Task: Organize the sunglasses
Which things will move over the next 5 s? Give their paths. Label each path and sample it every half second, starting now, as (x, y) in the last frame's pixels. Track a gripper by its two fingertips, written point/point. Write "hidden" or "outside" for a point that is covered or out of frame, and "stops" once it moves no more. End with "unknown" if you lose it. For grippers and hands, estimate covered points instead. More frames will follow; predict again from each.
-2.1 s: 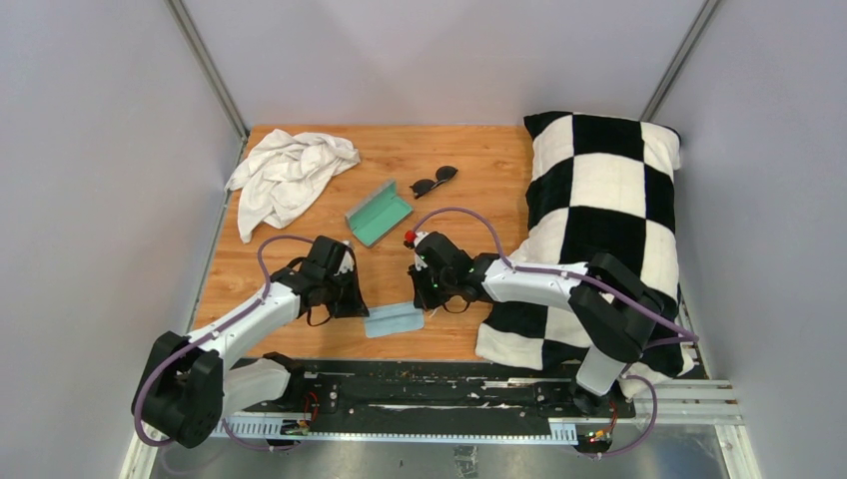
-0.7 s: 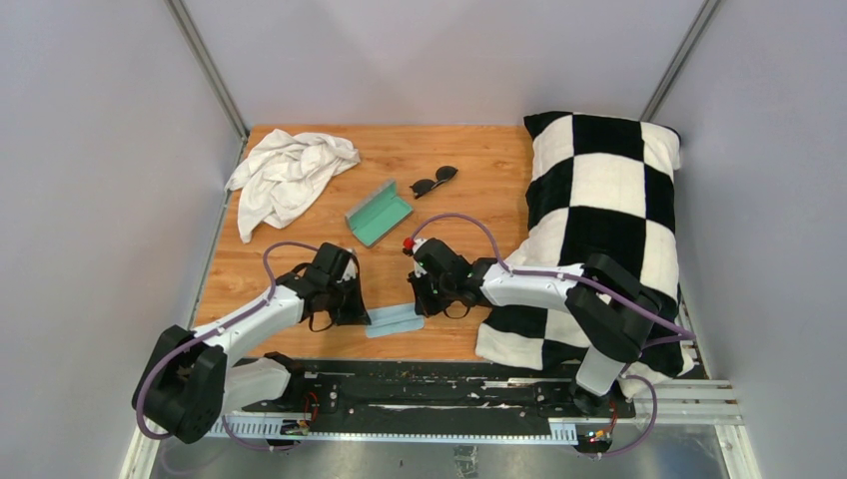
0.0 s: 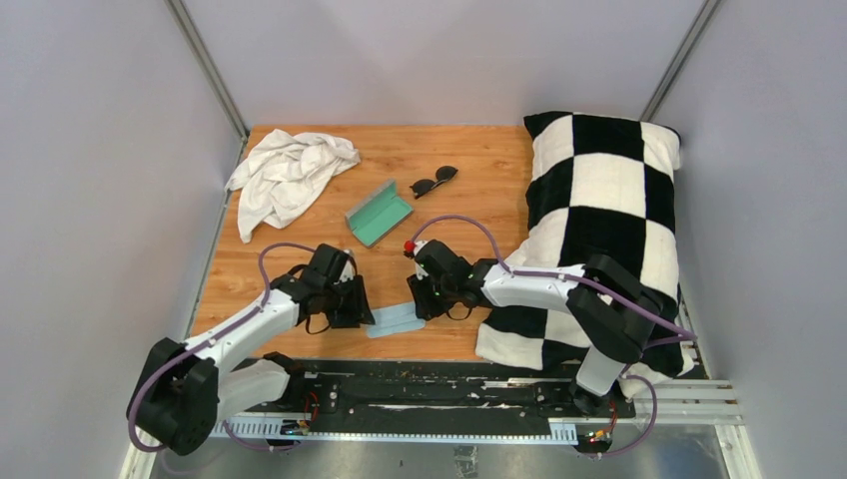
robot's left gripper: (361, 324)/(374, 321) (376, 312)/(384, 309) (376, 315)/(384, 311) (378, 313)/(386, 309) (378, 313)/(386, 309) (378, 313)/(386, 309) (367, 301)/(378, 297) (350, 304)/(367, 298) (369, 216)/(392, 211) (384, 223)/(410, 221) (383, 242)/(408, 243)
robot's right gripper: (417, 315)/(424, 310) (410, 311)/(415, 308) (408, 319)/(414, 315) (410, 323)/(418, 317) (399, 317)/(409, 311) (406, 335)/(415, 327) (414, 321)/(422, 314) (427, 310)/(437, 307) (443, 283)/(453, 282) (450, 292)/(459, 290) (450, 291)/(459, 289)

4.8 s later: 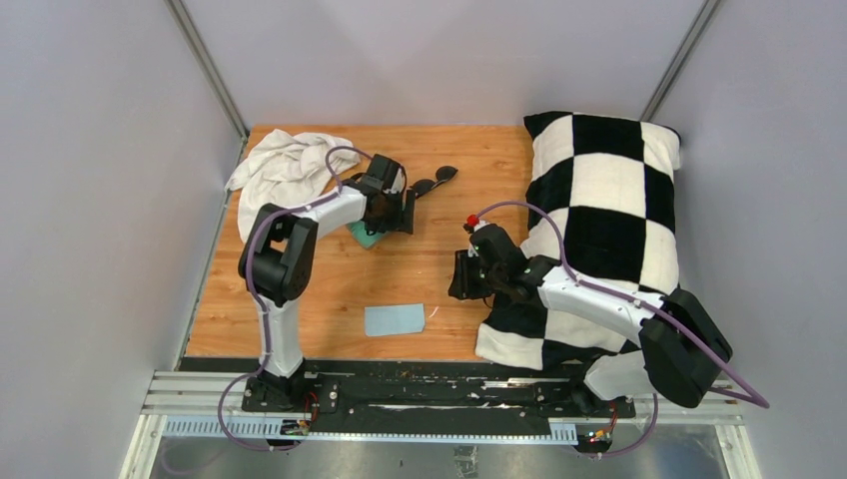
green glasses case: (377, 218) (375, 233) (374, 240) stops
robot's left gripper: (387, 231)/(412, 231) (372, 258)/(398, 261) (368, 281)/(393, 279) (357, 325)/(376, 317) (365, 322)/(376, 318) (368, 322)/(374, 319) stops
robot's right gripper: (450, 291)/(459, 290) (447, 291)/(456, 290) (431, 314)/(441, 311) (422, 322)/(430, 321) (422, 319)/(432, 319) (423, 318)/(433, 318) (421, 318)/(431, 318) (415, 314)/(423, 315) (423, 315)/(432, 315) (418, 315)/(426, 316) (413, 314)/(419, 315)

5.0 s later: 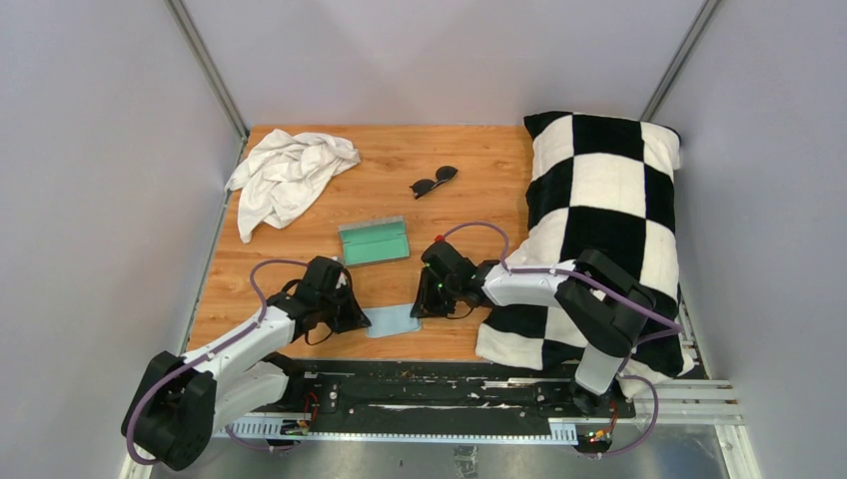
light blue cleaning cloth: (392, 320) (392, 320) (393, 312) (391, 293) (385, 268) (380, 255) (379, 253) stops
robot's left gripper: (369, 322)/(369, 322) (370, 322)/(370, 322) (370, 318)/(370, 318) (371, 293)/(371, 293) (362, 258)/(362, 258) (356, 254)/(356, 254) (355, 254)/(355, 254) (353, 252)/(353, 252) (353, 253)/(353, 253) (345, 253)/(352, 251) (342, 247)/(351, 244)
robot's right gripper: (413, 314)/(419, 315) (417, 315)/(417, 315) (419, 313)/(419, 313) (413, 291)/(413, 291) (403, 253)/(403, 253) (399, 244)/(399, 244) (397, 242)/(397, 242) (397, 244)/(397, 244) (398, 246)/(398, 246) (395, 245)/(401, 245) (398, 236)/(408, 236)

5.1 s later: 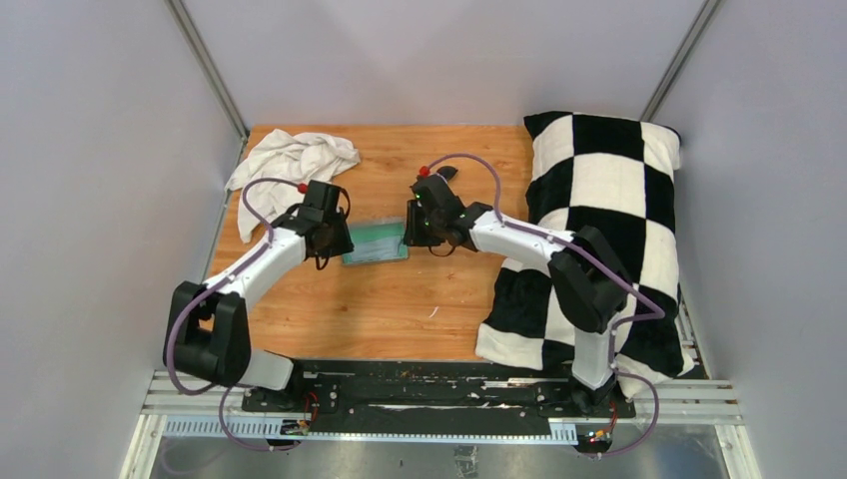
black sunglasses: (434, 181) (434, 181) (434, 181) (434, 181) (436, 182) (440, 196) (438, 244) (436, 292) (422, 316) (422, 307) (422, 307)
robot's left gripper: (341, 251)/(350, 248) (337, 267)/(346, 264) (347, 270)/(355, 267) (346, 271)/(355, 268) (345, 272)/(354, 269) (346, 272)/(354, 269) (345, 265)/(354, 262) (345, 262)/(354, 260) (342, 264)/(351, 261) stops
robot's right gripper: (405, 240)/(415, 240) (446, 208)/(460, 211) (434, 177)/(448, 184) (433, 178)/(443, 186) (437, 179)/(441, 182) (444, 190)/(444, 190) (455, 239)/(456, 239) (446, 284)/(446, 284) (420, 310)/(424, 305) (427, 309)/(436, 295) (421, 309)/(430, 294)

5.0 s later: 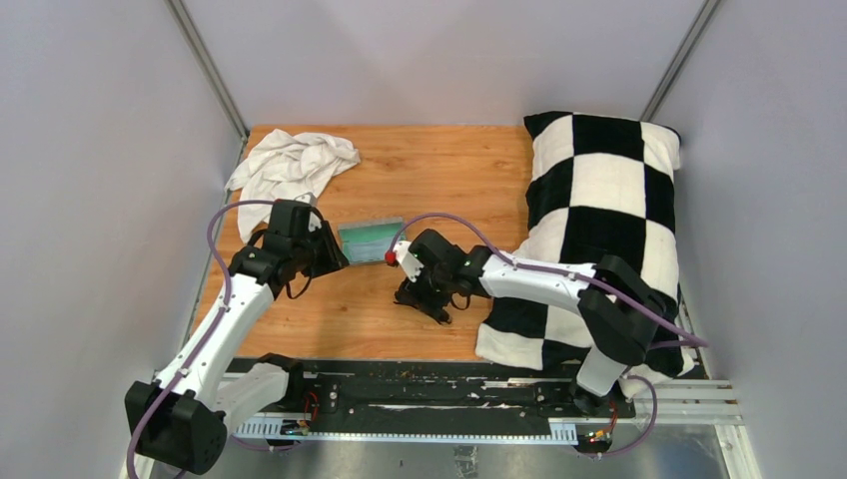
black sunglasses: (422, 307) (422, 307) (421, 306) (418, 303) hidden hidden hidden (377, 253) (377, 252) (377, 250) hidden
robot's left gripper: (338, 265)/(348, 261) (336, 264)/(346, 261) (331, 264)/(341, 261) (320, 263)/(330, 258) (309, 266)/(317, 259) stops
robot's right gripper: (422, 310)/(430, 294) (419, 313)/(426, 295) (422, 306)/(424, 298) (418, 299)/(419, 293) (381, 257)/(381, 251) (367, 257)/(367, 251) (368, 252)/(368, 244) (371, 251)/(371, 242) (373, 253)/(372, 240) (375, 250)/(376, 235) (378, 246)/(385, 228)

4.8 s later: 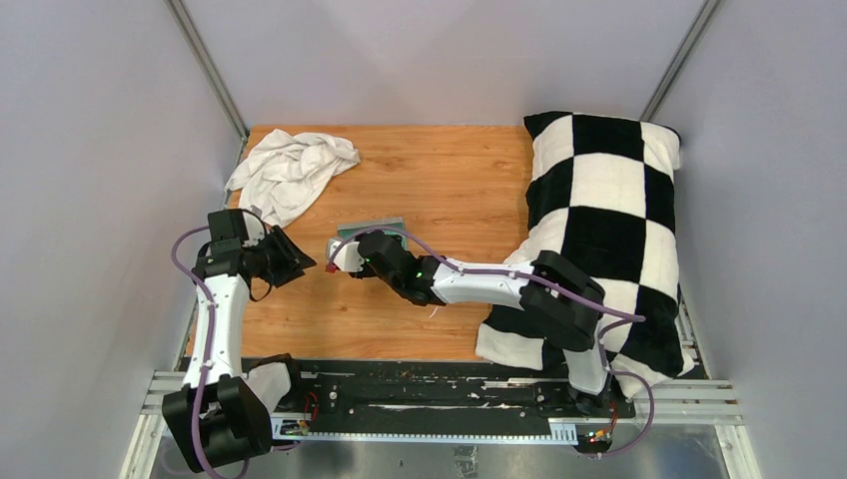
robot's left gripper: (304, 271)/(314, 261) (329, 260)/(337, 252) (329, 234)/(337, 226) (348, 243)/(350, 242) (353, 243)/(354, 243) (355, 250)/(355, 250) (354, 255)/(355, 255) (355, 256)/(355, 255) (356, 252)/(357, 252) (352, 252)/(353, 251) (351, 260)/(352, 259)
robot's right gripper: (376, 251)/(380, 234) (408, 223)/(420, 215) (399, 259)/(403, 257) (388, 261)/(391, 259) (392, 261)/(396, 259) (393, 261)/(396, 260) (393, 262)/(397, 260) (389, 265)/(394, 263) (391, 269)/(396, 268) (393, 264)/(397, 262) (392, 257)/(397, 256)

